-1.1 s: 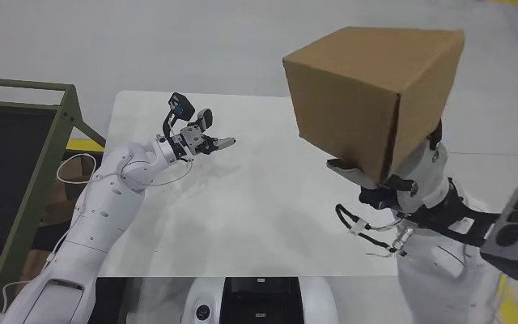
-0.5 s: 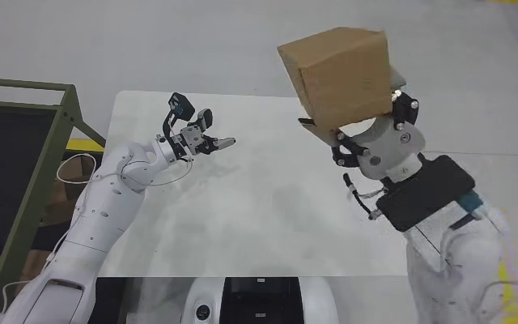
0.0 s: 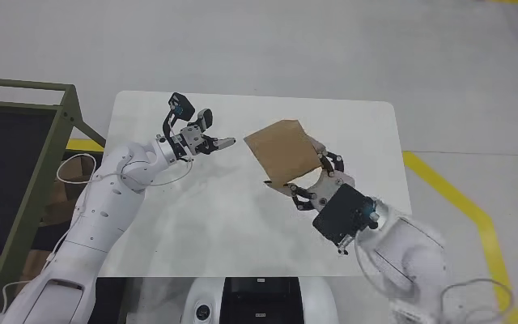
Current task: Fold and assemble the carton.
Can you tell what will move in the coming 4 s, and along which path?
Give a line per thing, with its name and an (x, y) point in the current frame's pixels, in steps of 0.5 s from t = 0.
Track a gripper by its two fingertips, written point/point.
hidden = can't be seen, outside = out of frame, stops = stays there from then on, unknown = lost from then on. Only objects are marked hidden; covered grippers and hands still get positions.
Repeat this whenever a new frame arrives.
brown cardboard carton: (282, 152) (246, 186) (255, 184) (256, 185) (257, 186) stops
robot's left gripper: (211, 114)/(235, 144) (211, 114)/(235, 144) (211, 114)/(235, 144) (211, 114)/(235, 144) (201, 110)/(230, 136) (203, 123)/(226, 156) (214, 141)/(228, 182) (222, 145)/(238, 186) (230, 140)/(248, 179)
robot's right gripper: (265, 181)/(301, 134) (236, 207)/(257, 176) (243, 199)/(267, 175) (243, 200)/(266, 177) (238, 209)/(270, 173) (271, 209)/(305, 170) (272, 204)/(308, 166) stops

